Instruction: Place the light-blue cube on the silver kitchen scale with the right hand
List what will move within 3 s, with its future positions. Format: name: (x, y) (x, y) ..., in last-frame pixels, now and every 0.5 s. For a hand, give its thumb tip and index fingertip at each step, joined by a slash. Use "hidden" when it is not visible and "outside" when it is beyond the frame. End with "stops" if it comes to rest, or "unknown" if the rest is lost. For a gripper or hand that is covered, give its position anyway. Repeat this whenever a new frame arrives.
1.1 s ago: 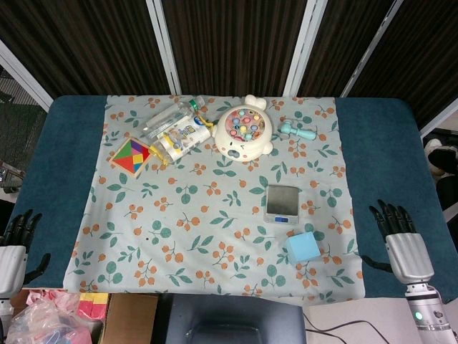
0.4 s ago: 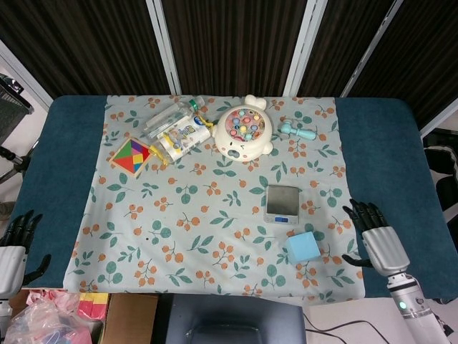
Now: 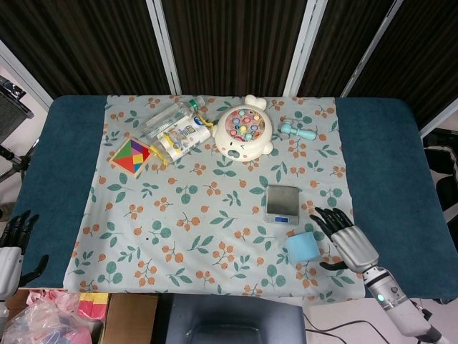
light-blue cube: (303, 248) (302, 249) (306, 242) (299, 212) (288, 198) (285, 196) (283, 196)
right robot hand: (321, 264)/(311, 216) (299, 265)/(285, 221) (299, 257)/(296, 227) (291, 226)/(291, 197) (281, 211)/(282, 183) (282, 211)/(282, 173) (307, 218)/(308, 171)

